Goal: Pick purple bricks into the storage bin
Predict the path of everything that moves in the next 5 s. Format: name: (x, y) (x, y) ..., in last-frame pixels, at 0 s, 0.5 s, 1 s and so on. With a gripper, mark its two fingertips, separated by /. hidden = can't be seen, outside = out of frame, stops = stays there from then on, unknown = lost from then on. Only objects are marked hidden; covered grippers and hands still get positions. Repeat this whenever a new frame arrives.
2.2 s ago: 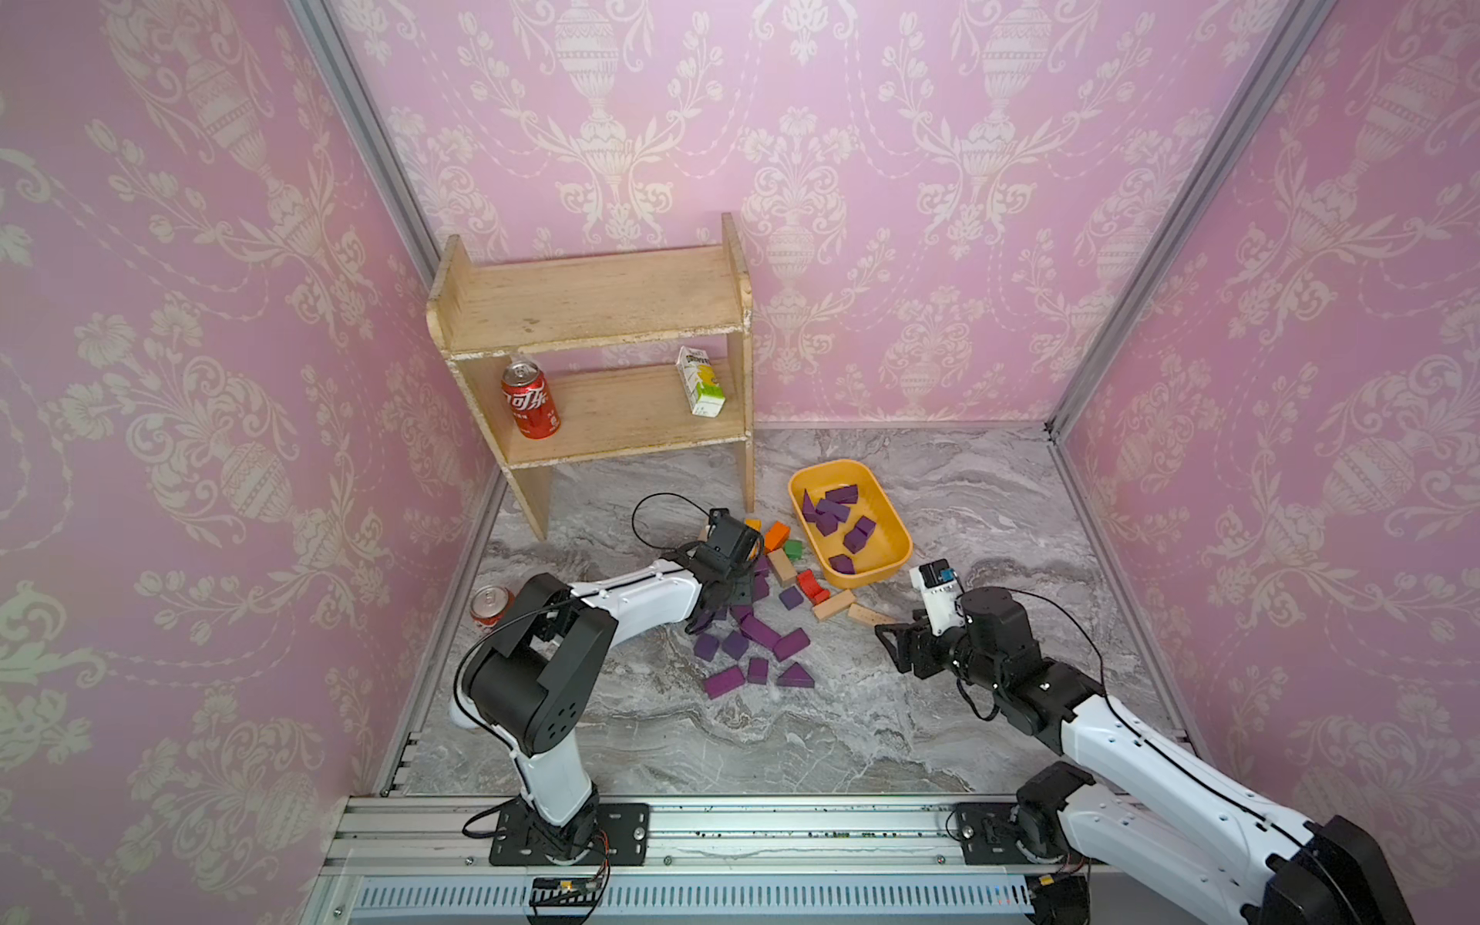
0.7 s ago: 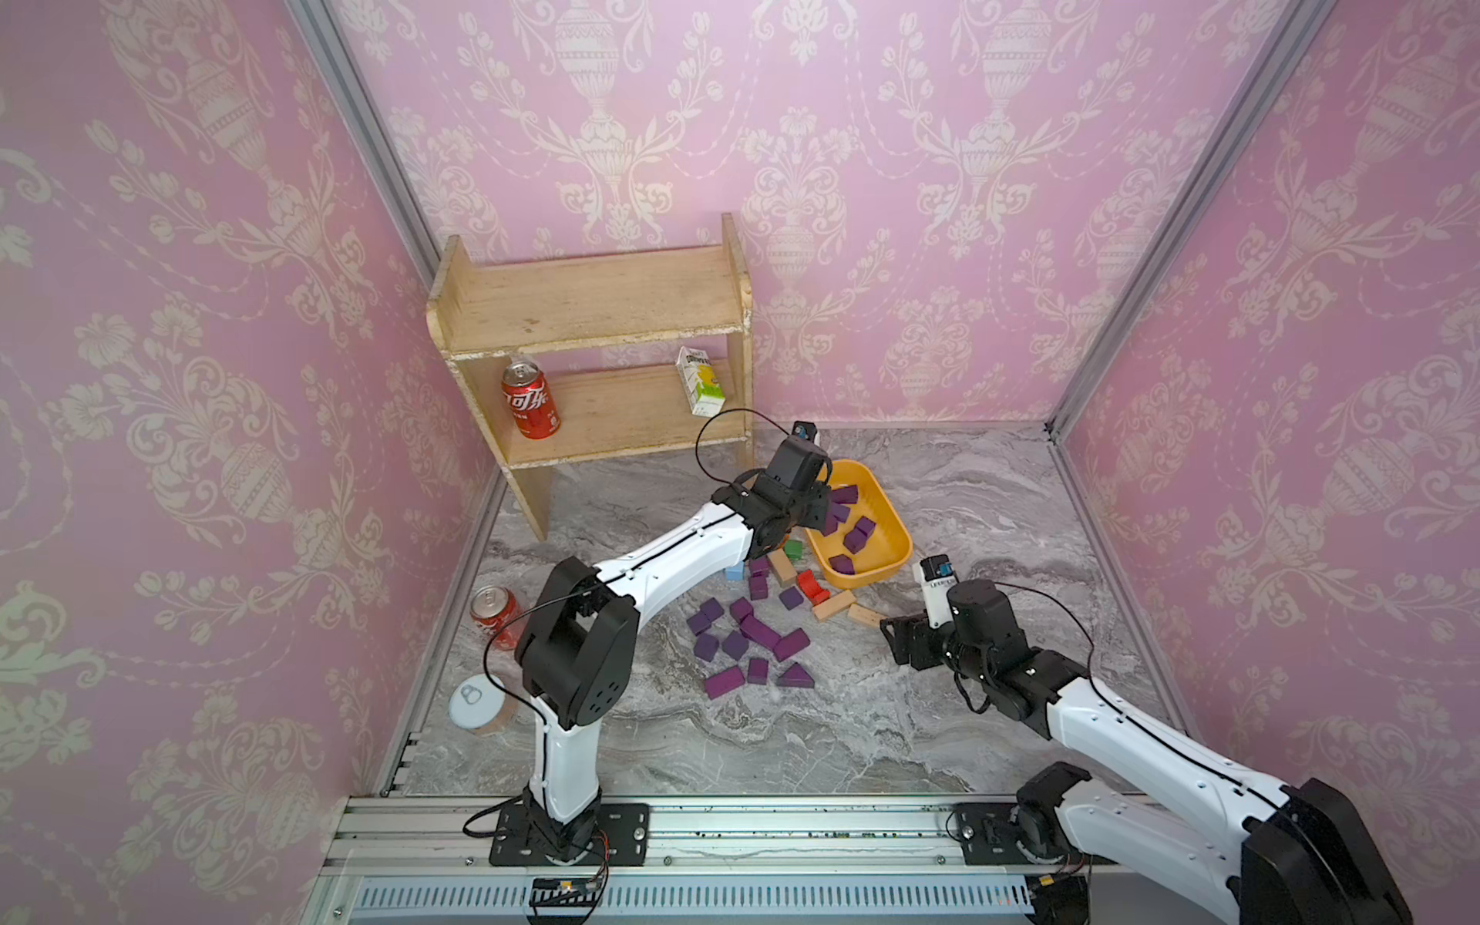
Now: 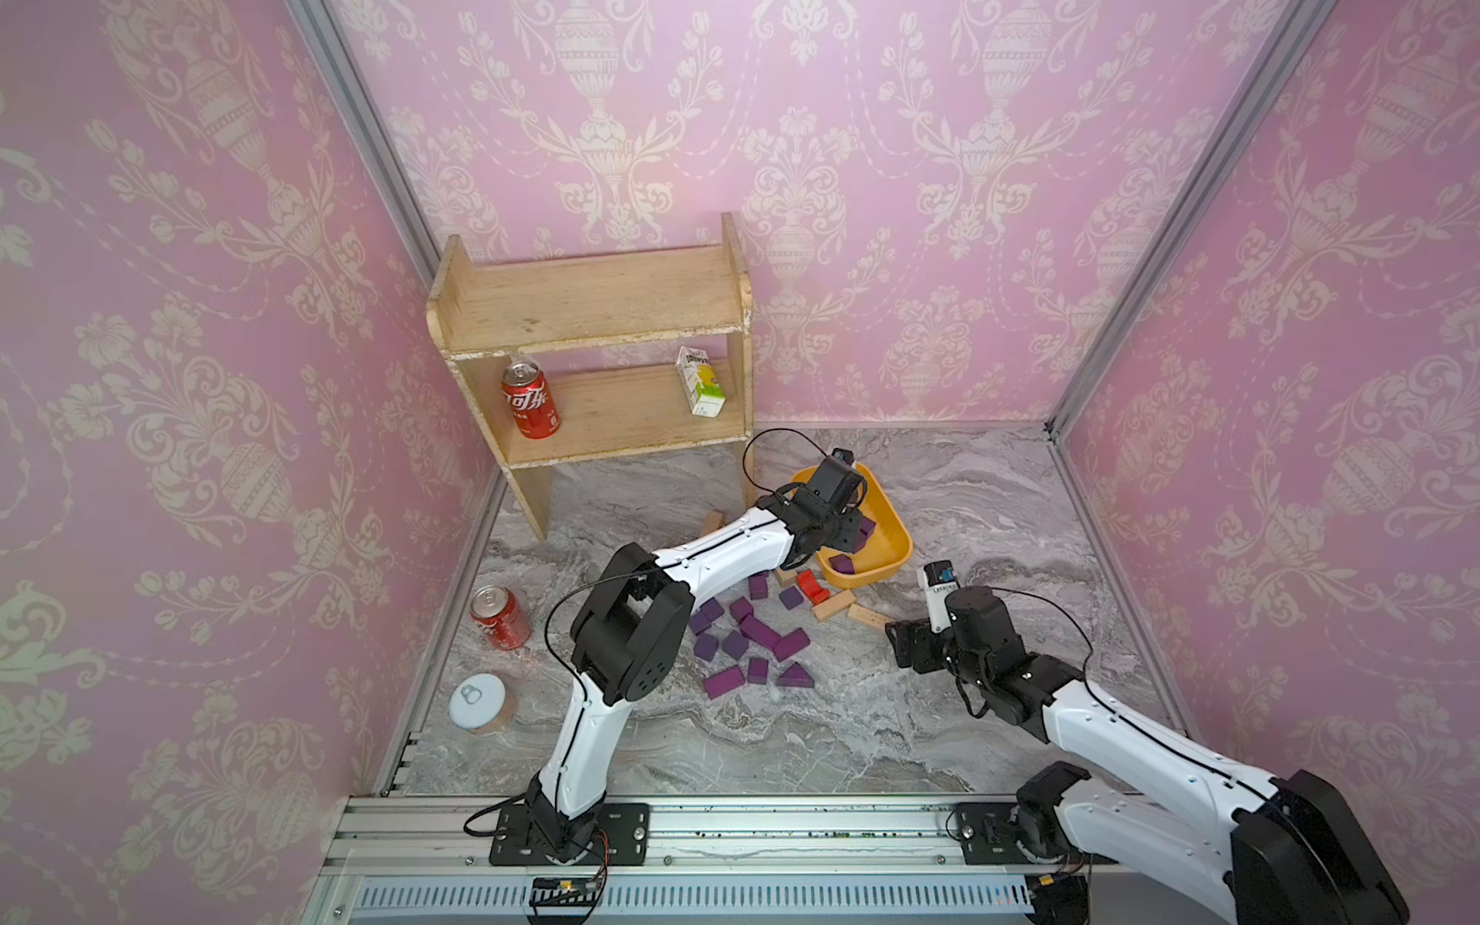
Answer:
robot's left gripper: (829, 518)/(851, 525) (809, 520)/(846, 530) (739, 542)/(780, 552) (736, 576)/(770, 583) (741, 578)/(766, 582) (744, 578)/(761, 581) (750, 558)/(767, 560) (809, 503)/(827, 506) (841, 525)/(857, 530) (833, 532)/(863, 540) (809, 531)/(846, 541)
robot's right gripper: (887, 627)/(931, 618) (887, 628)/(932, 619) (880, 631)/(924, 619) (877, 636)/(921, 624) (878, 634)/(923, 622) (867, 635)/(909, 621) (850, 640)/(888, 618) (872, 630)/(919, 612) (882, 627)/(934, 610) stops

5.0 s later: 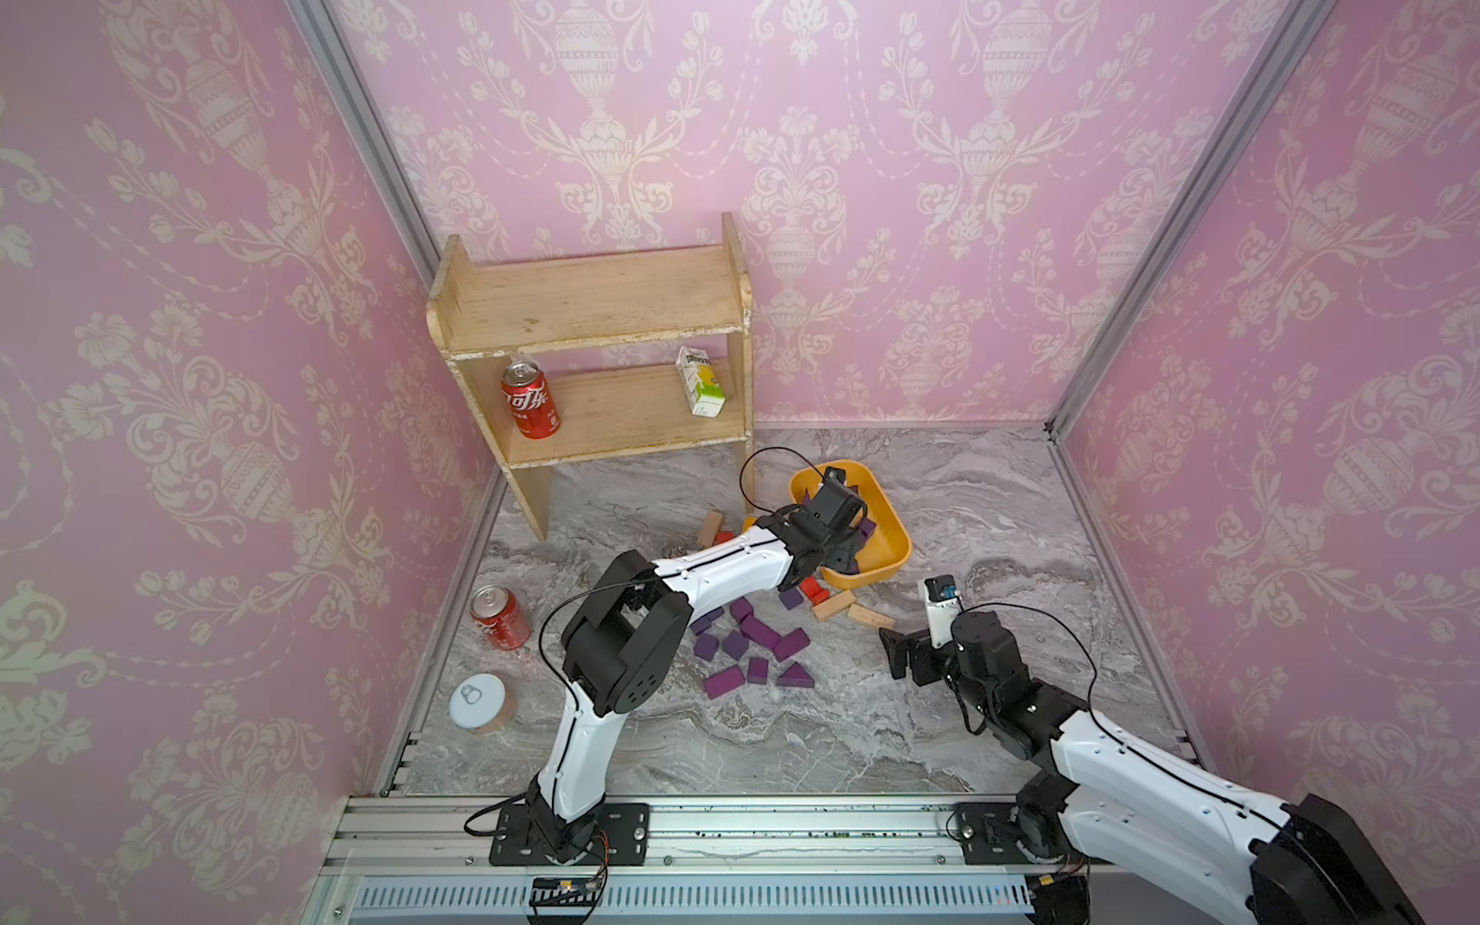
robot's left gripper: (809, 531)/(846, 541) (775, 516)/(816, 525) (749, 544)/(783, 549) (751, 558)/(775, 558) (746, 565)/(766, 565) (747, 563)/(763, 563) (765, 530)/(783, 531) (817, 521)/(835, 524) (835, 530)/(852, 534) (836, 538)/(852, 542) (826, 531)/(861, 540)

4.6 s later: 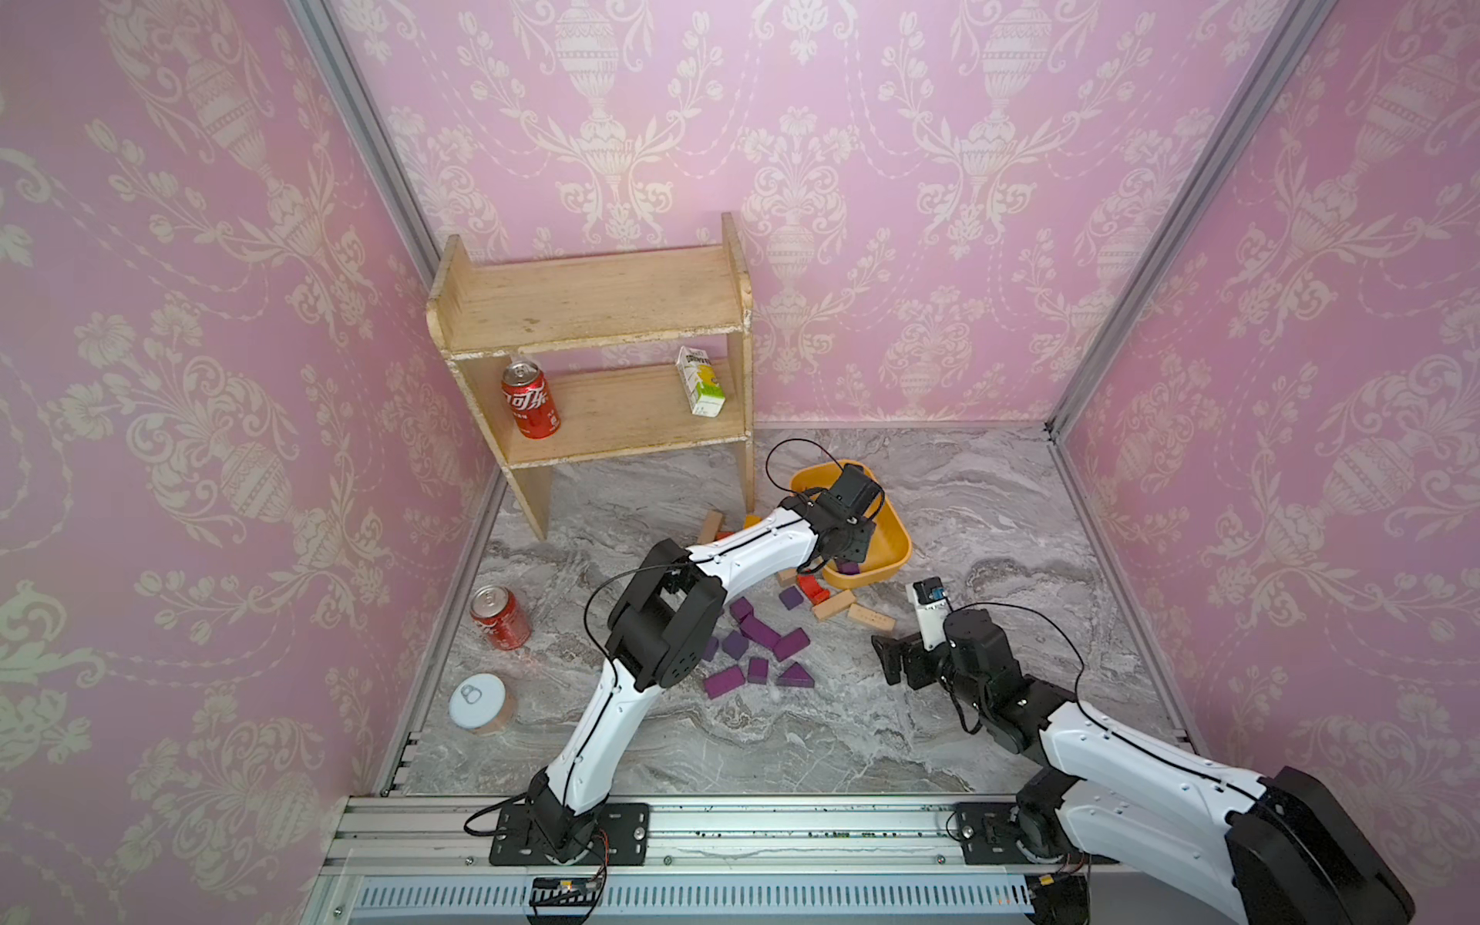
purple cube: (740, 608) (740, 608) (740, 608) (740, 608) (740, 608) (742, 607) (743, 606) hidden hidden hidden (828, 490)
robot's left gripper: (835, 535)/(859, 540) (819, 531)/(854, 541) (736, 531)/(789, 545) (654, 574)/(717, 590) (652, 584)/(714, 600) (647, 585)/(709, 602) (667, 591)/(725, 617) (676, 589)/(732, 618) (705, 565)/(759, 595) (729, 539)/(782, 571) (726, 537)/(779, 567)
robot's right gripper: (873, 639)/(925, 620) (875, 638)/(926, 620) (854, 647)/(897, 623) (777, 625)/(804, 602) (741, 630)/(763, 609) (728, 615)/(746, 599) (732, 607)/(744, 597) (764, 564)/(777, 557) (837, 508)/(852, 504) (830, 487)/(845, 484) (837, 489)/(869, 485)

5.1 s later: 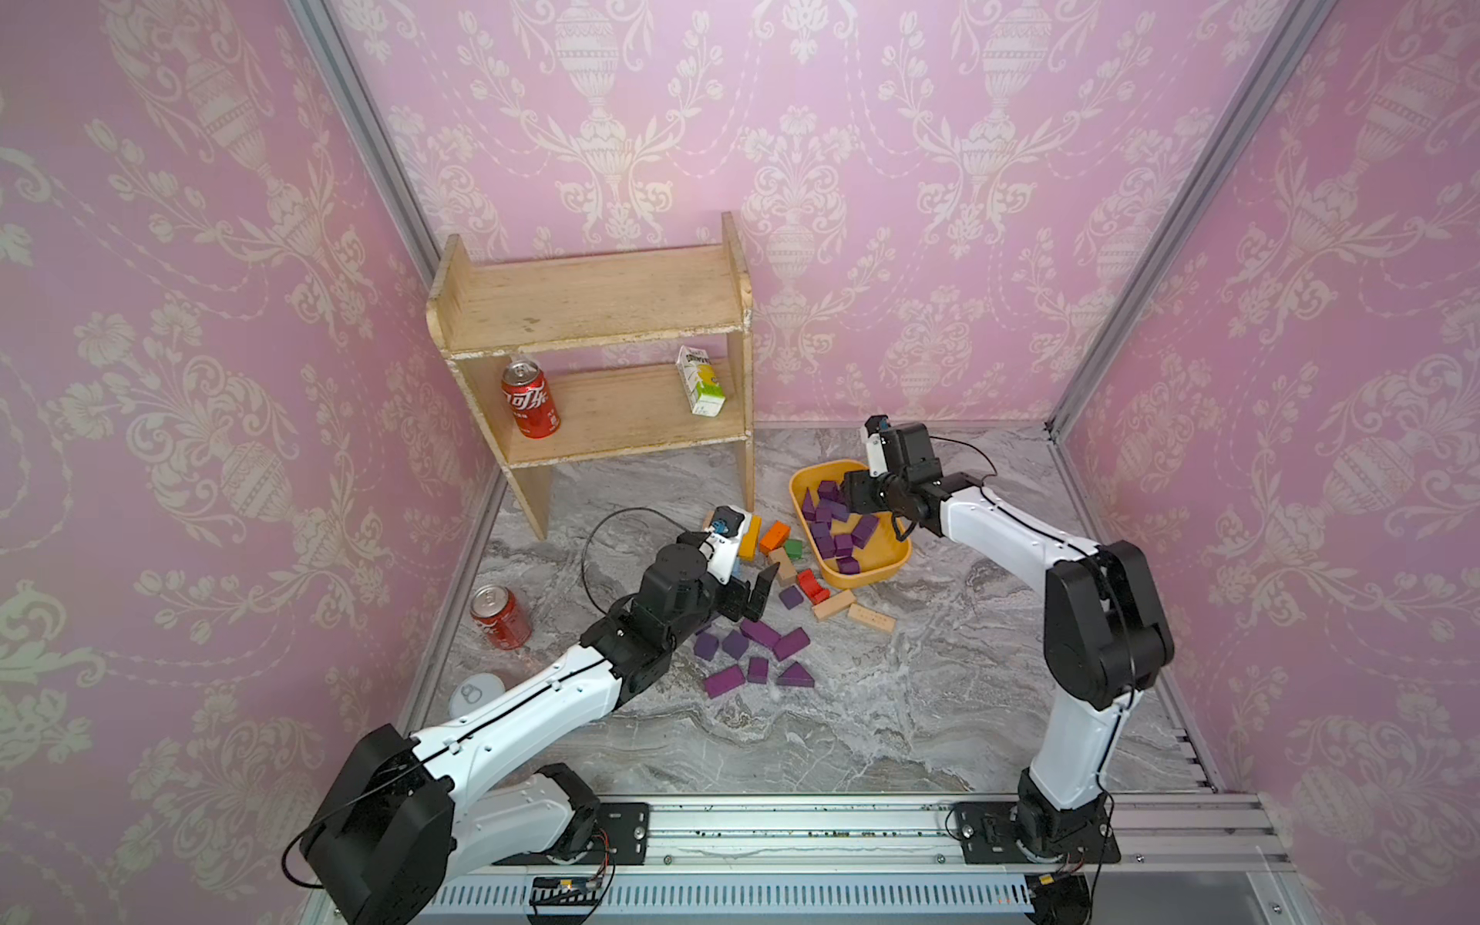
small dark purple cube: (791, 597) (791, 597) (791, 597) hidden hidden hidden hidden hidden hidden (879, 557) hidden
robot's left gripper: (722, 537)/(777, 567) (707, 550)/(762, 580) (688, 572)/(744, 601) (688, 572)/(744, 600) (689, 575)/(745, 603) (688, 573)/(744, 601) (689, 575)/(745, 602) (687, 572)/(744, 599) (696, 568)/(751, 595) (706, 563)/(760, 590) (684, 572)/(741, 601)
robot's right gripper: (842, 487)/(876, 483) (835, 573)/(860, 562) (797, 614)/(818, 602) (783, 610)/(802, 600) (779, 604)/(799, 594) (773, 597)/(794, 587) (775, 597)/(789, 588) (798, 551)/(812, 544) (852, 525)/(868, 522) (851, 529)/(884, 522) (832, 632)/(857, 615)

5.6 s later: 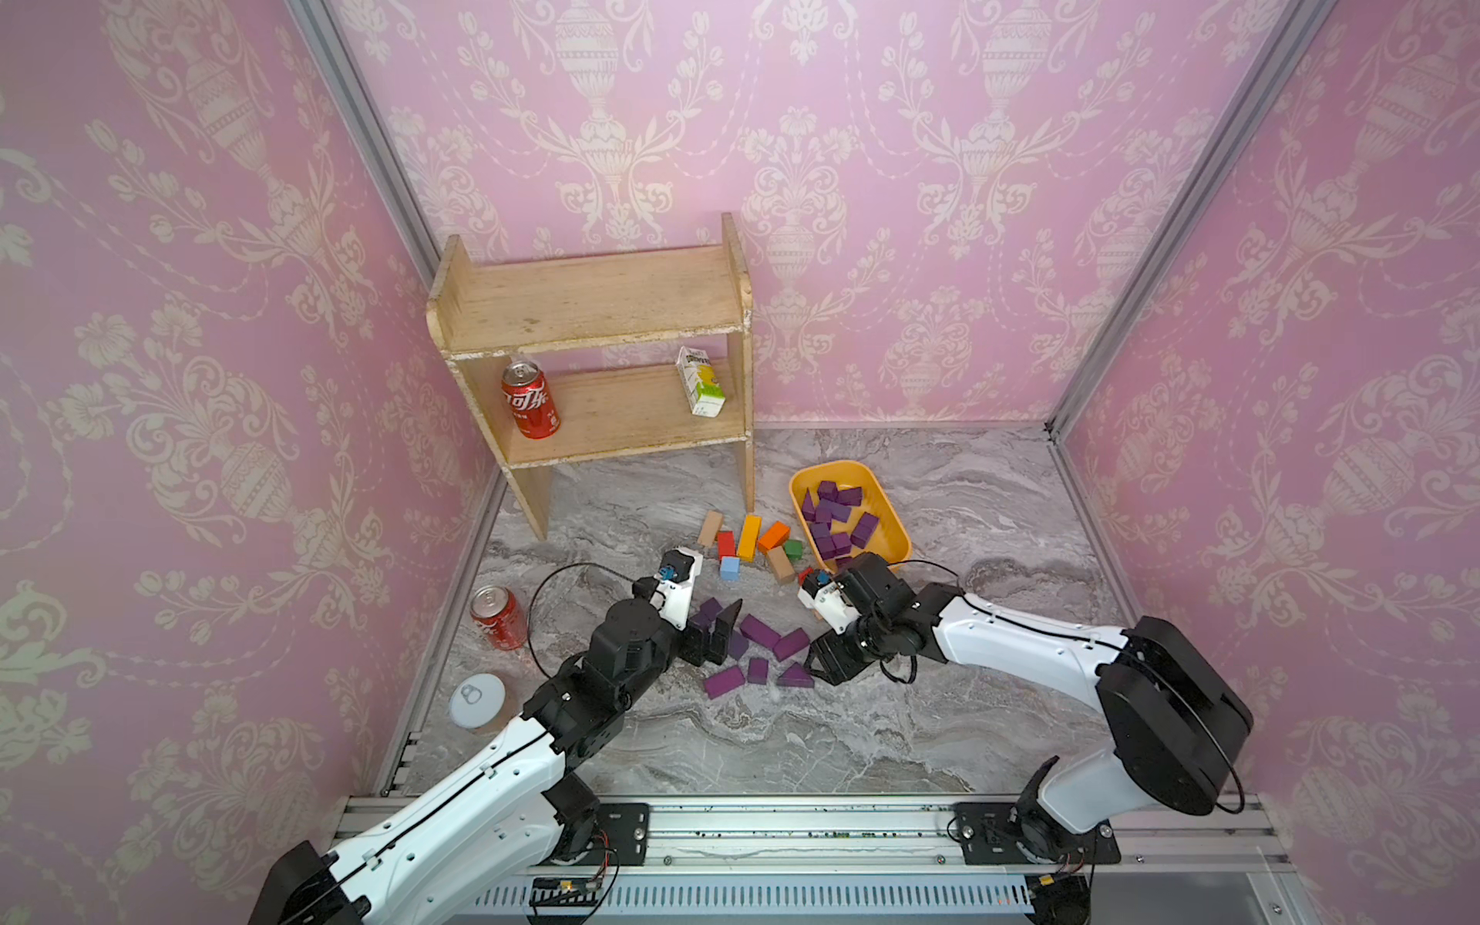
robot's right gripper: (807, 668)/(830, 651) (784, 657)/(810, 638) (777, 654)/(804, 632) (775, 654)/(805, 630) (767, 649)/(798, 627) (758, 644)/(790, 622) (755, 641)/(788, 618) (756, 635)/(787, 616) (758, 634)/(790, 614) (772, 631)/(803, 612) (797, 568)/(830, 557)

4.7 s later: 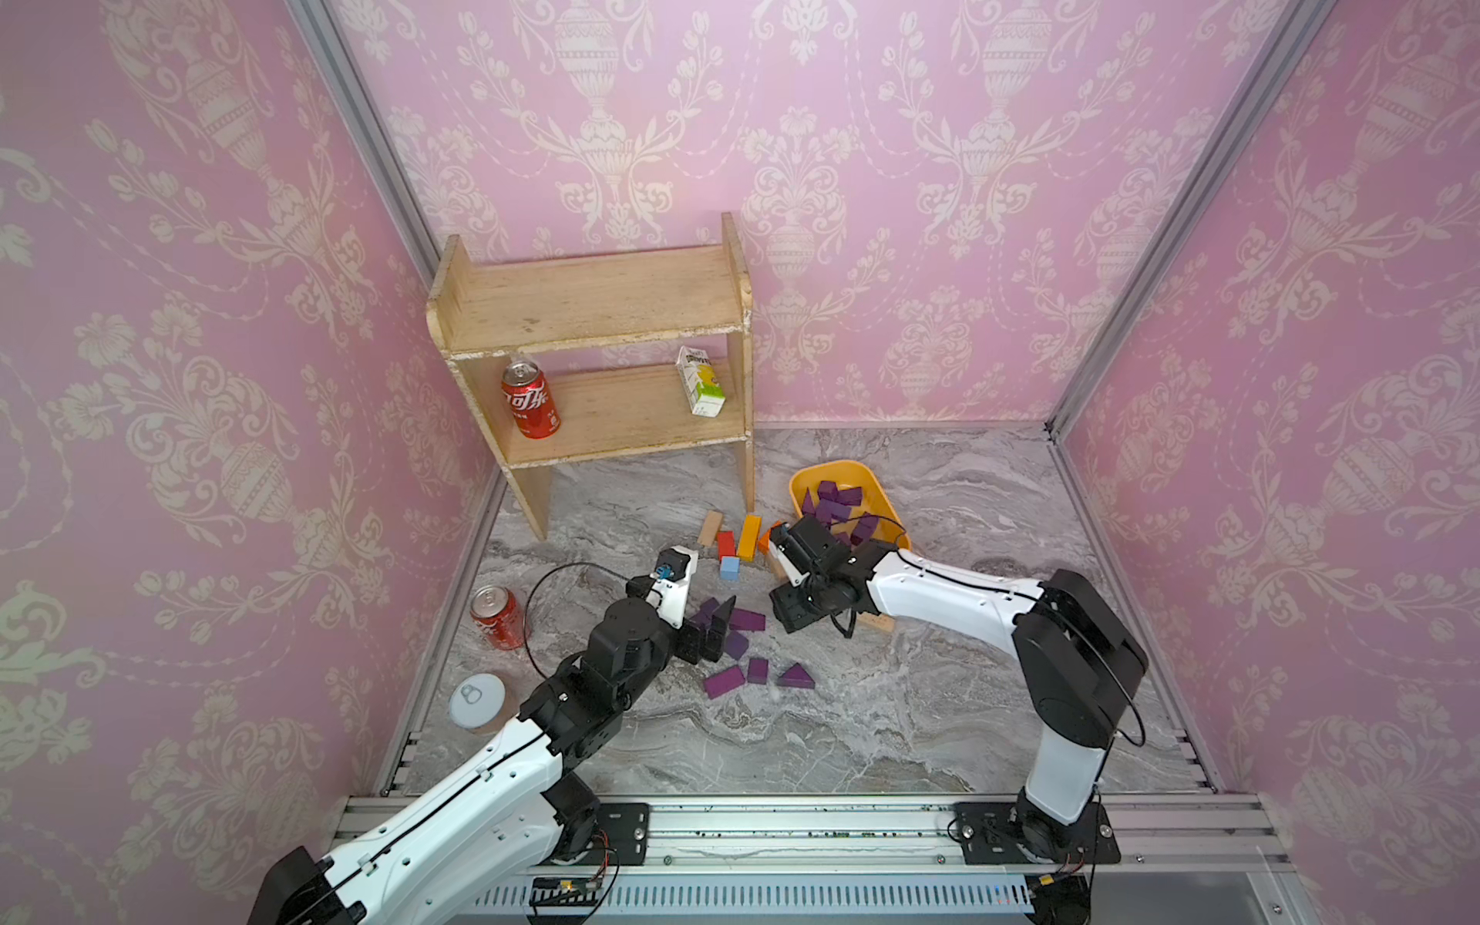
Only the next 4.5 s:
robot's left gripper: (676, 575)/(733, 600) (678, 571)/(736, 596) (684, 568)/(741, 593) (682, 569)/(740, 593) (676, 602)/(732, 619) (679, 626)/(728, 629) (683, 638)/(720, 641) stops
robot's right gripper: (779, 612)/(810, 595) (823, 541)/(856, 533) (840, 530)/(876, 523) (846, 563)/(882, 552) (855, 621)/(888, 603) (852, 629)/(884, 612) (852, 636)/(883, 618) (858, 641)/(889, 623) stops

